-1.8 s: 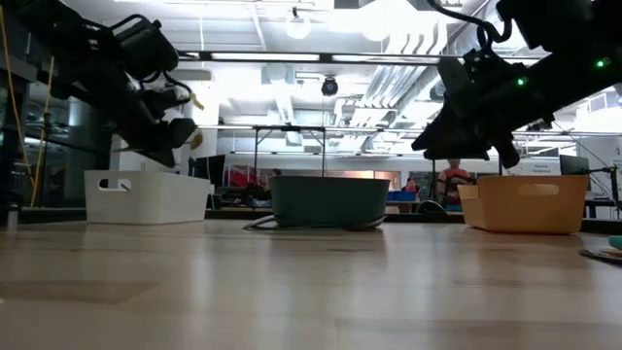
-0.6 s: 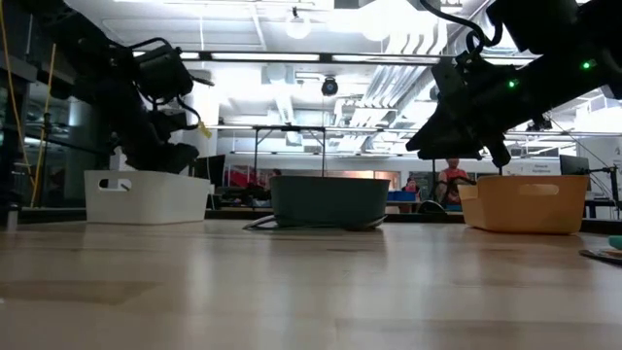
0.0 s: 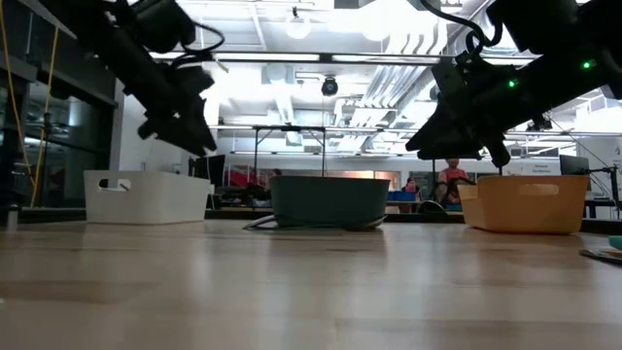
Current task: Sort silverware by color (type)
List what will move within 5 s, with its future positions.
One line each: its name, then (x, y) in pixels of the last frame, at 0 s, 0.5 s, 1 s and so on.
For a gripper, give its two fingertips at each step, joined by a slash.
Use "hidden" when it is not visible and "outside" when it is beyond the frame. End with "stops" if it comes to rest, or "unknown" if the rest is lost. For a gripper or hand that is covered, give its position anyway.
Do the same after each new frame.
silver spoon: (299, 224) (299, 224) (299, 224) (300, 225) (302, 227) (303, 229) (303, 229) (302, 229) (267, 191) (288, 116) (306, 120)
robot's left gripper: (206, 155)/(215, 150) (261, 173)/(263, 175) (277, 198)/(282, 200) (277, 214)/(277, 214) (279, 219)/(279, 219) (293, 167)/(293, 167) (298, 189)/(291, 194) (287, 223)/(278, 230) (267, 205)/(267, 205) (295, 110)/(295, 110) (297, 96)/(297, 96)
robot's right gripper: (406, 148)/(415, 155) (404, 149)/(413, 157) (403, 149)/(412, 157) (402, 149)/(411, 157) (402, 149)/(410, 157) (402, 149)/(410, 157) (401, 147)/(409, 155) (401, 148)/(409, 156) (400, 146)/(408, 154) (395, 132)/(401, 141) (391, 110)/(395, 121)

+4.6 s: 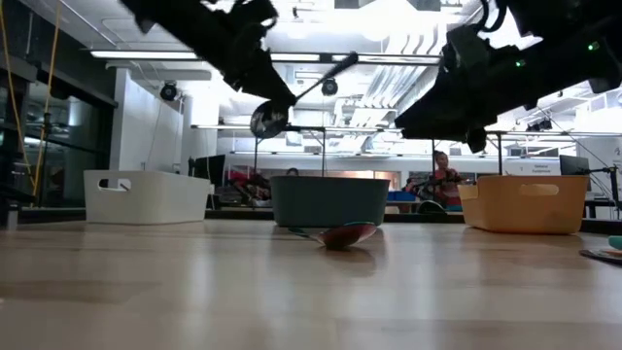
silver spoon: (295, 99) (308, 125) (321, 151) (328, 166) hidden hidden hidden hidden hidden hidden hidden
iridescent red and green spoon: (337, 234) (337, 234) (337, 234) (337, 234) (337, 234) (337, 234) (337, 234) (337, 234) (328, 213) (316, 185) (305, 158)
robot's left gripper: (296, 103)/(296, 103) (301, 88)/(301, 88) (322, 138)/(322, 138) (318, 172)/(318, 172) (319, 168)/(317, 172) (311, 140)/(308, 145) (301, 188)/(279, 193) (334, 236)/(310, 247) (296, 251)/(294, 251) (294, 161)/(294, 161) (299, 140)/(299, 140)
robot's right gripper: (394, 125)/(399, 135) (391, 110)/(395, 121) (389, 108)/(393, 118) (390, 111)/(394, 120) (390, 111)/(394, 120) (390, 111)/(394, 120) (387, 99)/(390, 109) (387, 97)/(389, 108) (387, 98)/(389, 108) (386, 92)/(388, 103) (365, 85)/(371, 97)

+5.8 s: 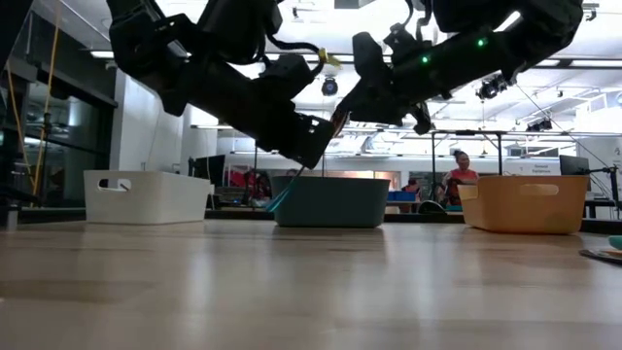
iridescent red and green spoon: (310, 159) (315, 156) (336, 142) (357, 128) (360, 123) stops
robot's left gripper: (318, 151)/(318, 151) (327, 142)/(328, 143) (307, 142)/(313, 147) (273, 57)/(273, 50) (252, 43)/(249, 36) (252, 45)/(249, 38) (252, 43)/(248, 36) (251, 50)/(247, 44) (252, 55)/(249, 49) (252, 41)/(247, 33) (252, 44)/(248, 36)
robot's right gripper: (338, 109)/(347, 116) (338, 114)/(345, 120) (356, 118)/(357, 118) (370, 94)/(370, 94) (365, 85)/(365, 85) (364, 84)/(364, 84) (362, 81)/(362, 81) stops

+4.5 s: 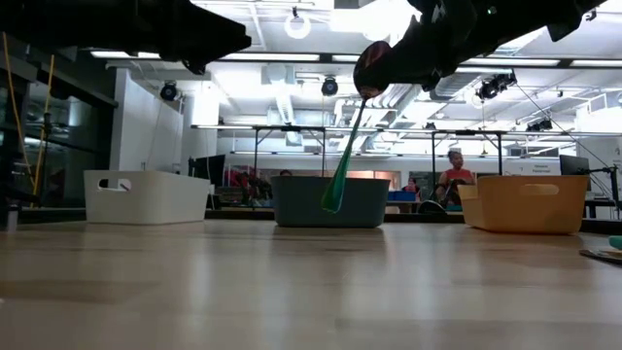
iridescent red and green spoon: (357, 122) (357, 122) (357, 122) (349, 112) (339, 99) hidden hidden hidden hidden hidden hidden
robot's right gripper: (361, 78)/(361, 78) (361, 78)/(361, 78) (361, 78)/(361, 78) (361, 77)/(361, 78) (350, 9)/(350, 10) outside outside outside outside outside outside

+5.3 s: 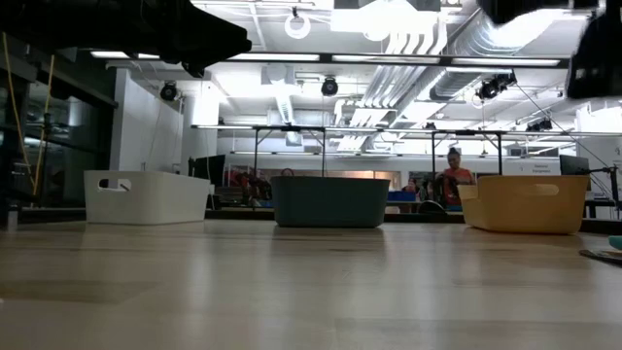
dark silver spoon: (610, 260) (610, 260) (610, 260) (610, 260) (610, 260) (597, 260) (529, 256) (461, 247) (415, 239) (414, 238) (424, 239)
robot's left gripper: (252, 45)/(248, 36) (252, 45)/(248, 36) (251, 53)/(247, 46) (251, 54)/(247, 46) (251, 54)/(247, 46) (251, 53)/(247, 46) (251, 53)/(247, 46) (251, 55)/(248, 48) (251, 55)/(248, 50) (250, 63)/(248, 59) (250, 64)/(248, 59)
robot's right gripper: outside outside/(598, 249) outside/(619, 281) outside/(610, 280) outside/(604, 281) outside/(560, 274) (521, 268)/(468, 256) (445, 253)/(415, 244) (382, 235)/(375, 228) (384, 235)/(388, 235) (389, 236)/(390, 236)

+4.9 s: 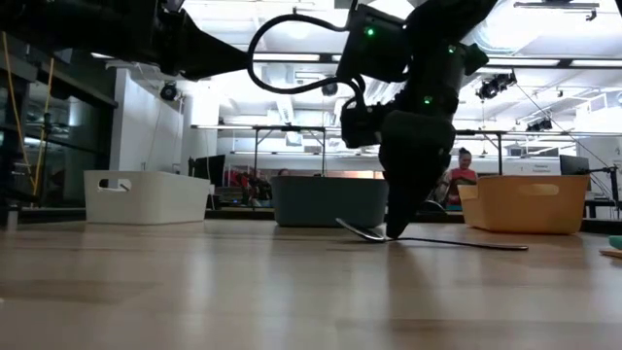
dark silver spoon: (424, 239) (424, 239) (425, 239) (433, 239) (441, 239) (445, 239) (445, 239) (436, 208) (424, 169) (412, 130) (390, 131)
robot's left gripper: (250, 64)/(248, 59) (250, 66)/(248, 61) (248, 71)/(246, 67) (248, 72)/(247, 67) (210, 44)/(206, 36) (200, 52)/(194, 42) (196, 53)/(188, 41) (193, 44)/(184, 30) (193, 37)/(184, 23) stops
robot's right gripper: (390, 237)/(391, 237) (388, 232)/(388, 236) (401, 235)/(395, 238) (409, 234)/(401, 237) (440, 243)/(428, 244) (446, 232)/(435, 229) (434, 232)/(431, 232) (437, 252)/(437, 250) (442, 242)/(442, 242) (405, 133)/(405, 133) (381, 130)/(381, 130)

